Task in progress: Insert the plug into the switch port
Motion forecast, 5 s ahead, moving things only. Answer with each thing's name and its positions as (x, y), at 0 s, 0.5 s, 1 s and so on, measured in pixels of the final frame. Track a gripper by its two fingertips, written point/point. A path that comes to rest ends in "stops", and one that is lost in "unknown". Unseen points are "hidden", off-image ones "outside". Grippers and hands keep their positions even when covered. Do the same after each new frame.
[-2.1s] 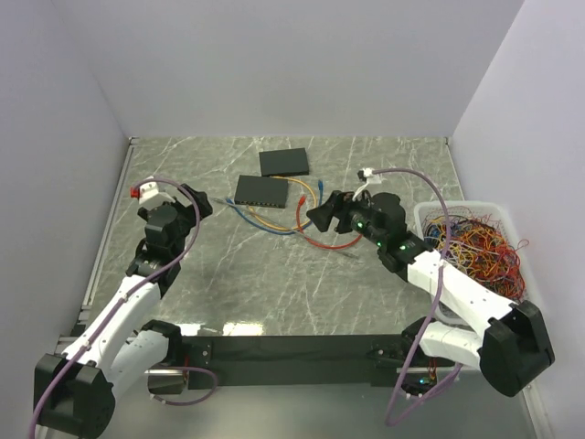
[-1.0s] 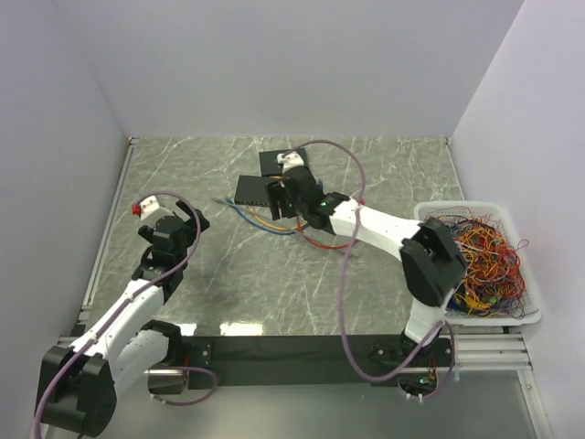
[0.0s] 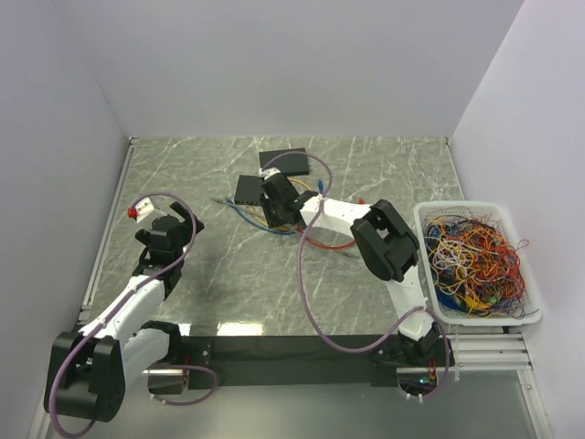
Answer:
blue ethernet cable: (281, 216) (278, 218) (269, 231) (271, 256) (276, 260) stops
yellow ethernet cable: (288, 207) (286, 208) (279, 215) (283, 229) (288, 228) (288, 226) (288, 226) stops
red ethernet cable: (330, 229) (321, 244) (314, 261) (321, 279) (329, 282) (328, 281) (328, 281) (328, 281) (331, 291) (334, 302) (335, 302)
grey ethernet cable: (286, 229) (283, 234) (274, 251) (284, 274) (293, 276) (293, 277) (293, 277) (299, 283) (302, 286) stops
robot's left gripper: (168, 233)/(192, 215) (168, 233)/(191, 215) (168, 233)/(191, 214) (168, 233)/(191, 214) (168, 233)/(190, 215) (172, 242)/(192, 223) (172, 239)/(191, 221) (174, 239)/(192, 221) (187, 220)/(205, 210) (213, 209)/(222, 206) (229, 213)/(237, 209)
robot's right gripper: (269, 222)/(275, 220) (270, 224)/(270, 224) (255, 242)/(255, 242) (272, 266)/(272, 266) (267, 261)/(279, 252) (226, 222)/(238, 216) (233, 233)/(244, 227) (239, 231)/(239, 231) (252, 242)/(252, 242) (246, 239)/(246, 239) (252, 234)/(252, 234)

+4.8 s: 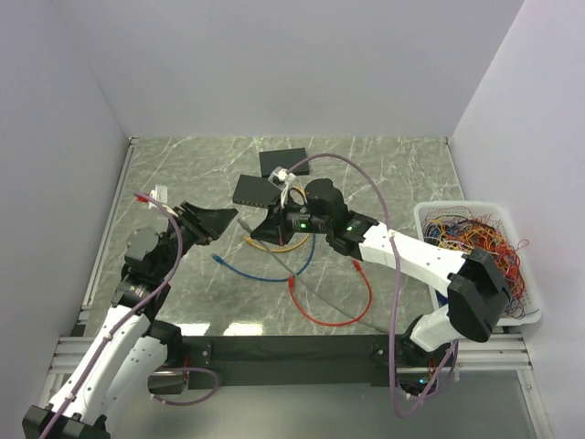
red ethernet cable: (335, 302) (335, 302) (346, 308) (353, 312) (355, 313) (356, 314) (356, 315) (356, 315) (356, 315) (356, 314) (352, 309)
grey ethernet cable: (306, 286) (309, 286) (310, 287) (310, 287) (314, 289) (317, 291) (317, 292) (317, 292) (317, 292) (328, 283) (333, 275)
robot's left gripper: (226, 212)/(235, 209) (235, 214)/(242, 212) (241, 215)/(246, 216) (247, 216)/(247, 216) (248, 217)/(248, 217) (254, 220)/(254, 220) (255, 221)/(255, 221) (255, 220)/(255, 220) (254, 222)/(254, 222) (234, 223)/(253, 216) (212, 201)/(230, 193)
robot's right gripper: (251, 234)/(251, 234) (255, 232)/(255, 232) (254, 234)/(254, 234) (253, 238)/(254, 232) (255, 229)/(268, 218) (258, 231)/(270, 223) (256, 233)/(263, 227) (255, 233)/(259, 229) (255, 234)/(257, 232) (267, 225)/(269, 224) (292, 204)/(294, 204)

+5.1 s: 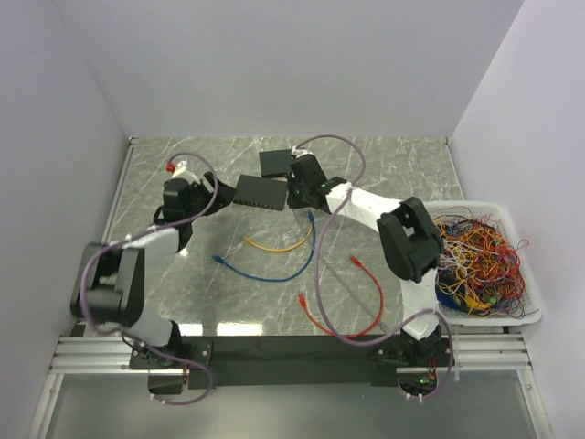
black network switch: (261, 192) (261, 192) (261, 195) (255, 206) (248, 218) (241, 225) stops
red ethernet cable: (350, 307) (345, 305) (340, 301) stops
grey ethernet cable: (333, 273) (330, 269) (330, 266) (330, 270) (330, 274) (333, 279) (329, 283) stops
robot's left gripper: (218, 198)/(235, 190) (229, 188)/(244, 180) (237, 198)/(251, 191) (229, 228)/(244, 221) (220, 242)/(237, 233) (206, 213)/(225, 202) (216, 212)/(233, 204) (219, 211)/(235, 203) (228, 209)/(242, 202) (230, 210)/(245, 203) (234, 208)/(248, 202)
robot's right gripper: (290, 202)/(293, 202) (291, 202)/(293, 202) (289, 201)/(291, 201) (279, 208)/(281, 207) (270, 211)/(272, 211) (285, 212)/(287, 212) (272, 235)/(274, 234) stops

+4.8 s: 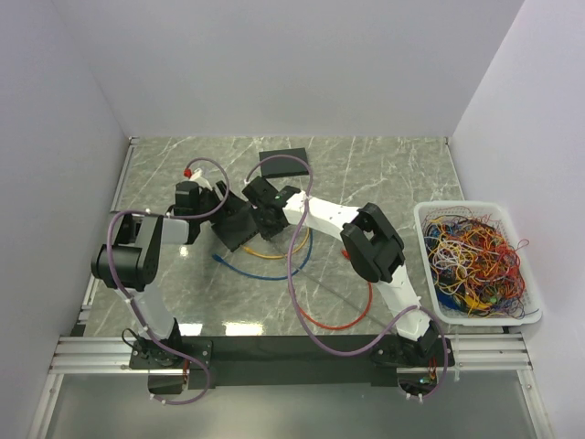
grey ethernet cable: (325, 285) (325, 284) (326, 282) (329, 279) (331, 279) stops
robot's left gripper: (231, 210)/(246, 203) (236, 207)/(250, 201) (238, 205)/(251, 200) (241, 204)/(253, 200) (244, 206)/(254, 203) (245, 207)/(254, 204) (246, 206)/(255, 204) (246, 205)/(255, 203) (245, 201)/(255, 199) (246, 199)/(256, 197) (245, 204)/(254, 200)
robot's right gripper: (267, 237)/(269, 236) (267, 235)/(269, 234) (268, 231)/(270, 230) (269, 232)/(271, 230) (269, 235)/(270, 234) (269, 236)/(271, 234) (269, 236)/(270, 234) (267, 232)/(269, 231) (265, 229)/(267, 228) (258, 228)/(264, 222) (253, 236)/(269, 220)

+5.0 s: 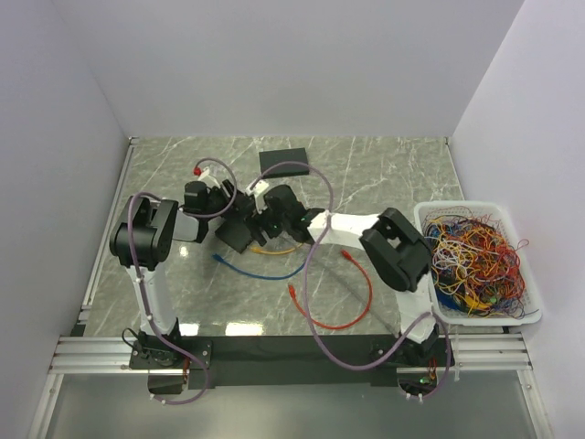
robot's left gripper: (245, 204)/(254, 200) (243, 203)/(252, 196) (207, 210)/(223, 204) (190, 231)/(205, 223) (189, 241)/(203, 231) (188, 239)/(202, 229) (189, 238)/(202, 228) (189, 237)/(202, 227) (222, 224)/(232, 216) (248, 230)/(257, 223) (259, 230)/(262, 227)
robot's right gripper: (253, 234)/(269, 218) (266, 202)/(289, 185) (268, 236)/(287, 220) (256, 246)/(270, 234) (253, 258)/(265, 248) (253, 256)/(263, 248) (260, 251)/(260, 251) (267, 247)/(267, 247) (268, 248)/(268, 248) (262, 242)/(262, 242) (263, 241)/(263, 241)

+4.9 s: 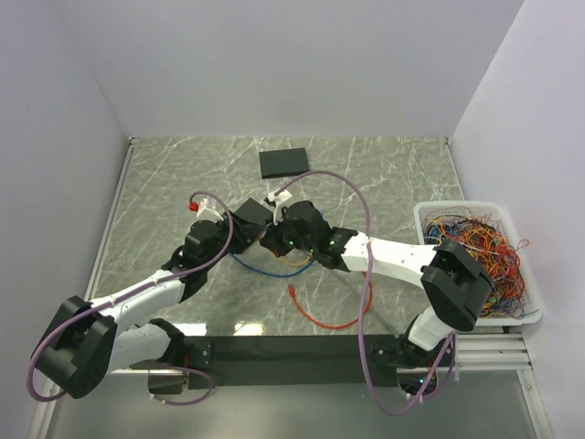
robot's left gripper: (258, 230)/(264, 226) (259, 228)/(260, 227) (259, 220)/(260, 220) (260, 220)/(260, 220) (264, 222)/(264, 223) (272, 231)/(273, 231) (272, 231)/(272, 232) (269, 228)/(269, 229) (268, 228)/(269, 228) (267, 227)/(268, 227) (255, 216)/(265, 225)
robot's right gripper: (263, 241)/(263, 241) (259, 243)/(275, 234) (271, 235)/(286, 226) (272, 236)/(275, 229) (273, 239)/(272, 235) (272, 238)/(272, 236) (270, 239)/(271, 236) (266, 241)/(266, 238) (265, 242)/(265, 240) stops

